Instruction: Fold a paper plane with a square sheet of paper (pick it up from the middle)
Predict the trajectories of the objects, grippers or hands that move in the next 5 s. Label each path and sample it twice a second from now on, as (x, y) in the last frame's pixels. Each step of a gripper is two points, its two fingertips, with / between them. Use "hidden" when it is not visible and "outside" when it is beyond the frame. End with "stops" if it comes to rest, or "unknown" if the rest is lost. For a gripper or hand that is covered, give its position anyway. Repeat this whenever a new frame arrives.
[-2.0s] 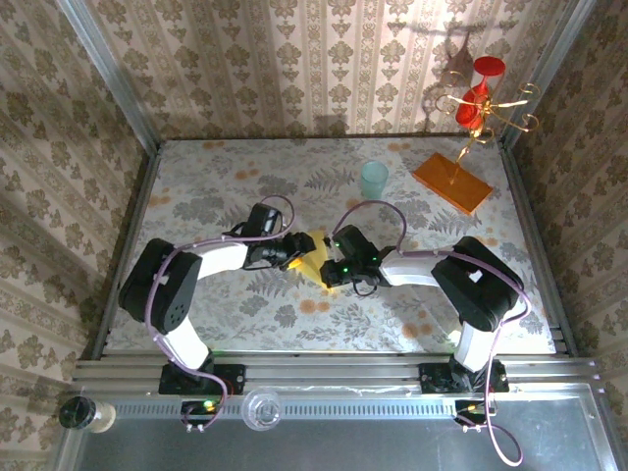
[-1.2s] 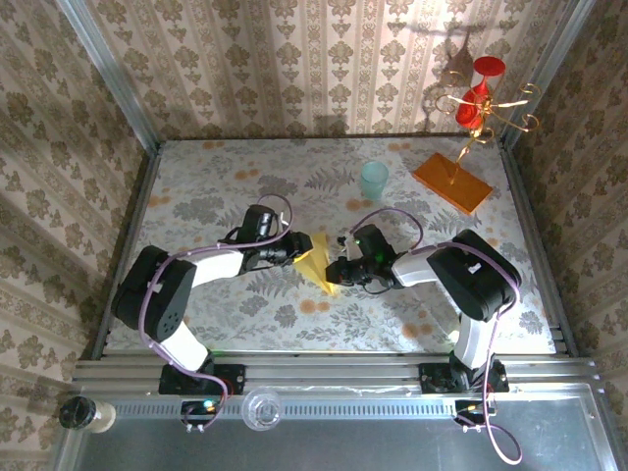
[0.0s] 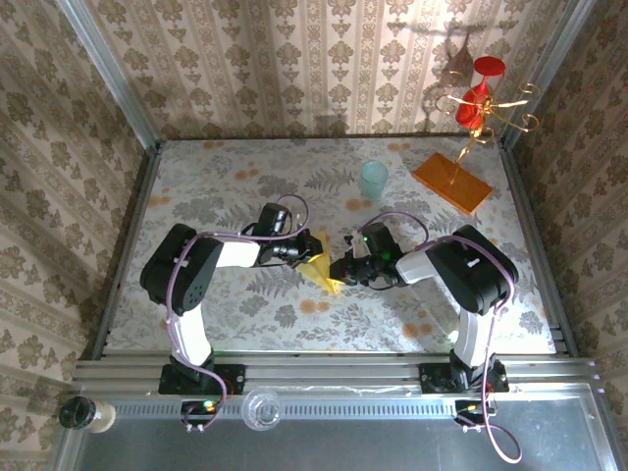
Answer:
robot's right gripper: (328, 274)/(328, 275) (330, 277)/(334, 279) (334, 282)/(337, 283) (336, 283)/(338, 284) (336, 284)/(338, 285) (336, 284)/(338, 285) (335, 283)/(339, 284) (337, 270)/(342, 271) (323, 270)/(324, 270) stops

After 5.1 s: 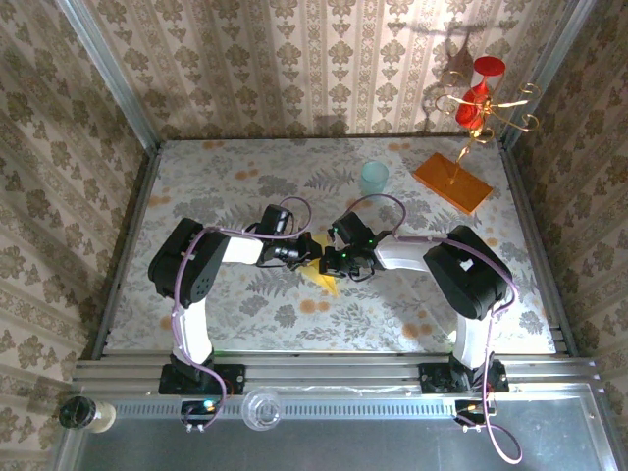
robot's right gripper: (322, 270)/(323, 270) (323, 271)/(323, 271) (324, 273)/(325, 273) (324, 273)/(325, 274) (328, 281)/(329, 281) (329, 282)/(329, 282) (330, 283)/(332, 283) (339, 293)/(340, 293) (331, 281)/(334, 282) (325, 273)/(326, 273) (328, 274)/(329, 274)

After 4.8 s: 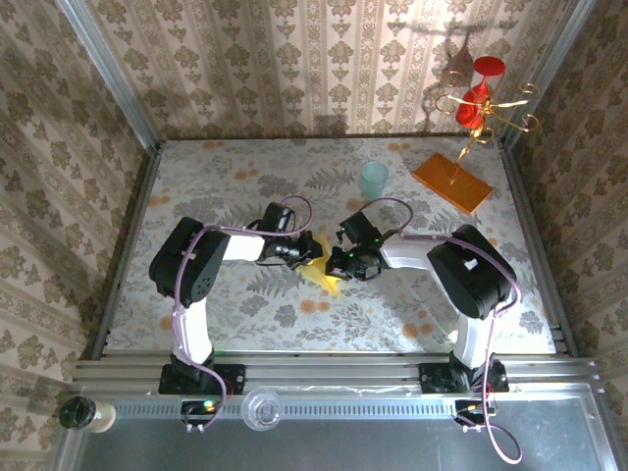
robot's left gripper: (324, 257)/(324, 257) (323, 256)/(324, 256) (325, 256)/(325, 256) (323, 264)/(323, 263) (322, 261)/(322, 261) (311, 246)/(311, 246) (305, 237)/(305, 237) (287, 222)/(288, 221) (301, 228)/(302, 228) (308, 237)/(308, 237) (307, 239)/(308, 238)

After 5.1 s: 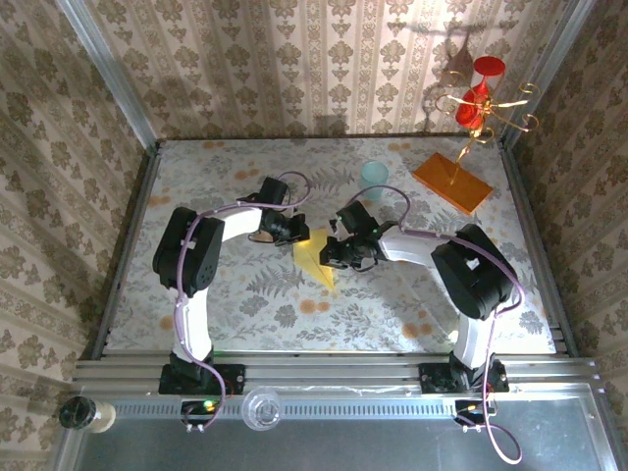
yellow sheet of paper: (313, 254) (313, 254) (313, 254) (314, 254) (315, 254) (315, 253) (315, 252) (315, 250) (314, 248) (313, 243) (312, 236)
robot's left gripper: (308, 239)/(308, 239) (308, 239)/(308, 239) (308, 239)/(308, 239) (308, 240)/(309, 239) (311, 238)/(312, 238) (278, 221)/(294, 212) (255, 244)/(277, 230) (258, 245)/(281, 234) (267, 249)/(288, 236) (282, 258)/(301, 243) (302, 270)/(320, 254)
robot's right gripper: (322, 262)/(323, 262) (313, 261)/(314, 261) (319, 267)/(320, 267) (331, 284)/(332, 285) (337, 280)/(338, 281) (328, 246)/(338, 249) (319, 236)/(329, 238) (323, 245)/(331, 246) (326, 248)/(327, 248) (322, 227)/(323, 227) (324, 228)/(325, 229)

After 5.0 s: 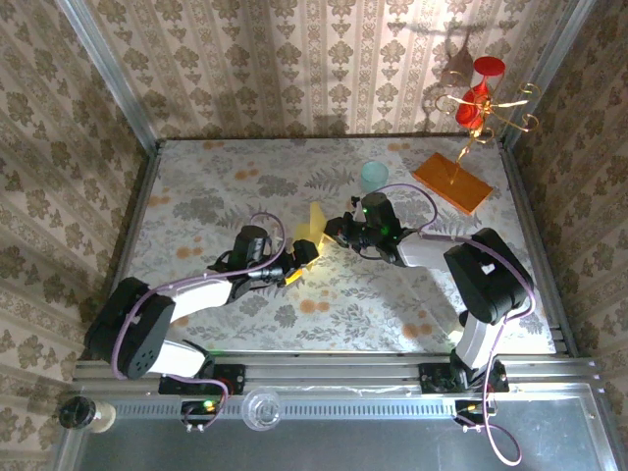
yellow sheet of paper: (312, 235) (312, 236) (313, 242) (313, 241) (313, 239) (306, 221) (307, 200) (310, 231) (319, 243) (322, 245) (324, 247)
robot's left gripper: (302, 270)/(320, 254) (310, 270)/(322, 255) (317, 261)/(323, 252) (319, 259)/(322, 255) (319, 256)/(319, 255) (310, 239)/(311, 238) (299, 226)/(300, 226) (293, 246)/(293, 247) (301, 253)/(307, 259) (304, 253)/(322, 264) (307, 252)/(319, 252)
robot's right gripper: (324, 228)/(325, 229) (324, 230)/(325, 231) (327, 237)/(327, 238) (327, 239)/(329, 241) (330, 233)/(339, 242) (356, 219)/(371, 227) (374, 219)/(391, 228) (386, 223)/(402, 232) (387, 225)/(404, 234) (387, 226)/(404, 235) (381, 229)/(397, 238)

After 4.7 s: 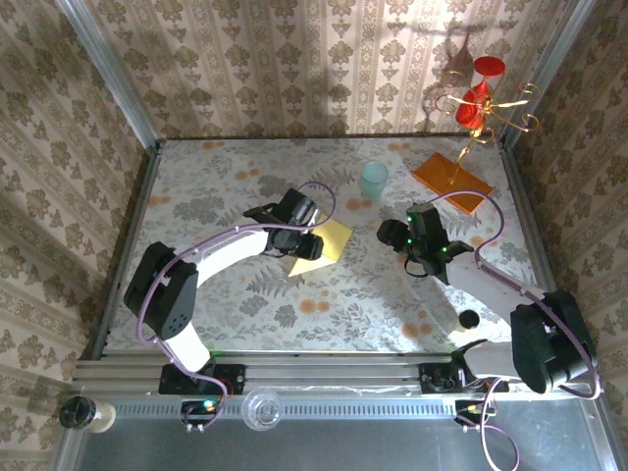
yellow sheet of paper: (322, 245) (325, 249) (328, 252) (330, 255) (332, 257) (333, 258) (332, 258) (331, 257) (330, 255) (329, 251) (329, 250)
robot's left gripper: (302, 248)/(317, 251) (304, 250)/(315, 250) (311, 257)/(321, 256) (320, 267)/(328, 266) (319, 267)/(327, 265) (319, 266)/(326, 265) (318, 266)/(326, 264) (318, 265)/(325, 263) (313, 259)/(324, 254) (303, 248)/(329, 253) (304, 255)/(326, 272)
robot's right gripper: (386, 229)/(402, 238) (373, 228)/(388, 237) (353, 243)/(367, 251) (354, 264)/(362, 270) (346, 263)/(353, 269) (350, 266)/(356, 272) (344, 265)/(348, 270) (342, 265)/(346, 269) (343, 265)/(344, 265) (340, 256)/(340, 257) (337, 250)/(337, 251)

